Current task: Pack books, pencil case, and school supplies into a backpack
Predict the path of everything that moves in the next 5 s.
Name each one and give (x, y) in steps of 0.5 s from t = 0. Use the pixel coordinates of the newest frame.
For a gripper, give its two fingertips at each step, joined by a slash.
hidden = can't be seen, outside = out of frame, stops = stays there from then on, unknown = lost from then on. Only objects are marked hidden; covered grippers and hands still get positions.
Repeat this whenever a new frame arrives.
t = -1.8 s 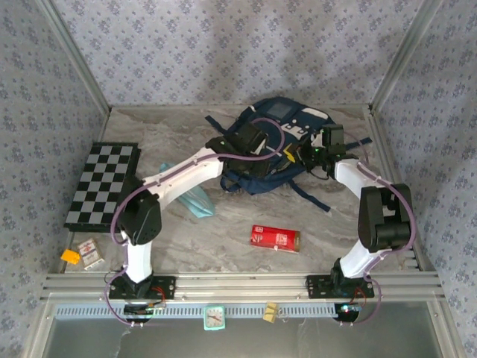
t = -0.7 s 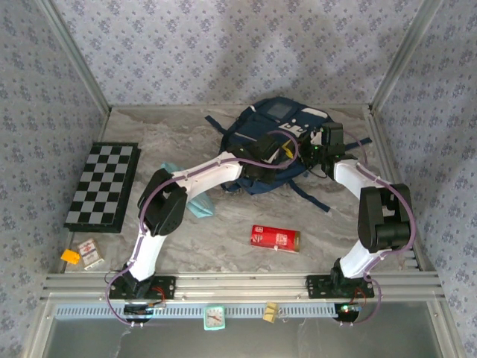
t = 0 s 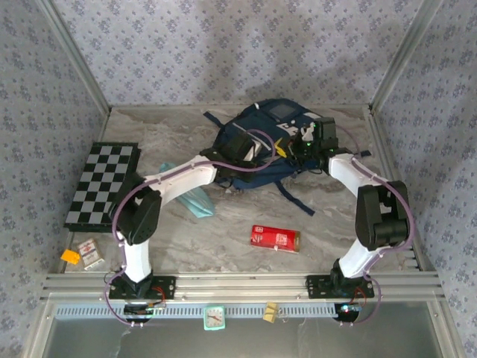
left gripper: (254, 171)/(253, 175) (274, 166)/(272, 171) (241, 176)/(240, 181) (242, 176)/(240, 180) (241, 172)/(239, 177) (268, 175)/(267, 179) (239, 174)/(238, 177) (229, 159)/(229, 163) (209, 159)/(210, 164) (181, 168)/(185, 175) (159, 175)/(165, 184)
right gripper: (275, 144)/(277, 148) (280, 133)/(282, 136) (282, 134)/(285, 138) (265, 140)/(278, 158) (253, 143)/(261, 159) (274, 145)/(277, 148) (283, 143)/(285, 146) (284, 143)/(285, 146) (259, 155)/(262, 160) (217, 176)/(224, 185) (184, 195)/(193, 206)

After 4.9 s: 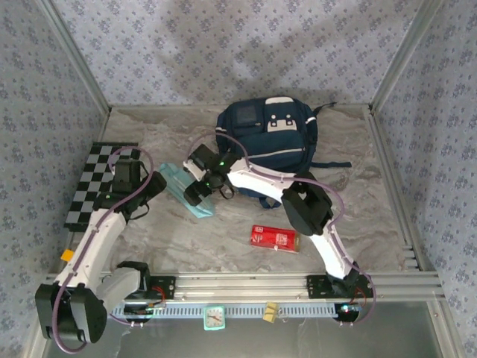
navy backpack: (267, 145) (267, 145) (267, 145) (267, 145) (267, 144) (266, 142) (267, 139) (270, 160) (268, 159) stops
teal pencil case: (187, 190) (186, 192) (194, 195) (263, 176) (319, 162) (322, 165) (329, 166) (294, 167) (283, 164) (272, 161) (264, 158)
left gripper: (159, 175)/(165, 183) (159, 176)/(165, 185) (160, 176)/(166, 185) (214, 171)/(213, 180) (259, 167)/(253, 175) (265, 161)/(263, 164) (263, 147)/(261, 150) (280, 132)/(278, 136) (279, 133)/(277, 137) stops
right gripper: (184, 193)/(193, 204) (183, 201)/(191, 211) (198, 195)/(205, 204) (265, 182)/(269, 188) (319, 172)/(320, 177) (321, 175)/(323, 180) (328, 175)/(330, 180) (295, 172)/(298, 177) (284, 169)/(287, 174) (273, 166)/(276, 171) (262, 166)/(265, 171)

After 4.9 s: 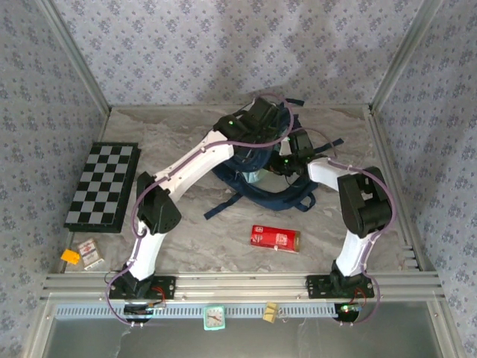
teal pencil case: (264, 159) (266, 155) (270, 148) (271, 146) (271, 146) (268, 148) (265, 151) (268, 153) hidden hidden hidden
left gripper: (277, 134)/(275, 138) (274, 132)/(272, 136) (271, 132)/(268, 136) (268, 131)/(266, 135) (268, 131)/(265, 135) (270, 130)/(268, 134) (271, 130)/(268, 133) (271, 130)/(269, 134) (289, 156)/(281, 166) (234, 149)/(234, 159) (223, 151)/(224, 158)
right gripper: (265, 164)/(267, 169) (253, 174)/(256, 179) (258, 168)/(262, 175) (281, 148)/(286, 156) (289, 126)/(293, 135) (281, 137)/(285, 144) (276, 150)/(280, 157) (291, 143)/(295, 152) (311, 148)/(313, 157) (279, 166)/(283, 177) (271, 169)/(275, 179)

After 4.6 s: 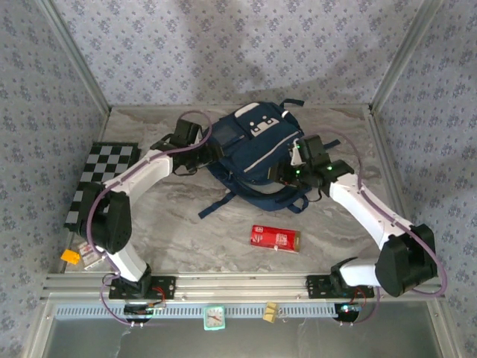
navy backpack: (259, 155) (261, 155) (263, 155) (261, 152) (253, 145) stops
left gripper: (219, 146)/(222, 155) (223, 152)/(224, 159) (228, 158)/(227, 163) (230, 163)/(227, 166) (228, 166)/(226, 170) (228, 166)/(226, 170) (228, 166)/(225, 170) (226, 165)/(224, 169) (223, 162)/(221, 166) (221, 160)/(219, 164) (216, 142)/(206, 150)
right gripper: (270, 171)/(274, 181) (271, 169)/(275, 179) (272, 166)/(276, 176) (271, 161)/(274, 170) (265, 151)/(267, 159) (252, 159)/(255, 167) (238, 167)/(242, 176) (232, 174)/(236, 182) (236, 178)/(239, 183) (237, 178)/(240, 183) (245, 180)/(248, 184)

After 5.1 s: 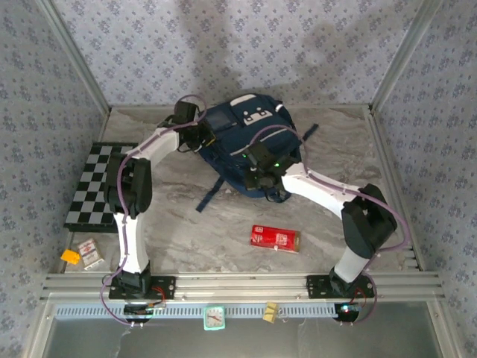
navy backpack: (251, 145) (250, 145) (248, 145) (248, 144) (244, 146) (239, 148) stops
left gripper: (215, 138)/(203, 148) (229, 160)/(216, 176) (234, 164)/(225, 183) (235, 172)/(230, 185) (218, 162)/(212, 174) (197, 148)/(187, 160) (209, 158)/(196, 177) (221, 165)/(207, 186) (227, 167)/(217, 184) (224, 167)/(215, 182) (218, 164)/(206, 181)
right gripper: (247, 180)/(250, 184) (239, 178)/(242, 183) (237, 180)/(240, 184) (237, 179)/(240, 183) (242, 178)/(245, 183) (249, 178)/(252, 183) (238, 177)/(241, 182) (232, 178)/(235, 183) (230, 180)/(233, 185) (234, 179)/(237, 183) (245, 176)/(248, 181)

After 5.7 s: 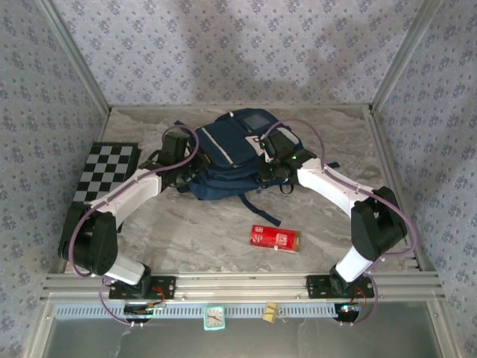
navy backpack: (241, 154) (243, 154) (243, 154) (241, 154) (237, 153) (235, 152) (233, 152) (232, 152) (232, 152) (231, 154) (231, 157)
left gripper: (209, 160)/(193, 180) (209, 161)/(197, 177) (221, 164)/(211, 179) (236, 168)/(229, 182) (246, 163)/(241, 178) (255, 156)/(251, 167) (256, 154)/(253, 160) (250, 154)/(248, 159) (249, 154)/(247, 159) (245, 163)/(243, 169) (240, 173)/(238, 179)
right gripper: (261, 172)/(264, 177) (265, 158)/(266, 168) (256, 153)/(265, 166) (247, 150)/(261, 164) (247, 147)/(258, 160) (250, 144)/(257, 156) (250, 142)/(256, 154) (248, 141)/(254, 154) (249, 140)/(255, 152) (249, 137)/(257, 148) (249, 134)/(259, 144)

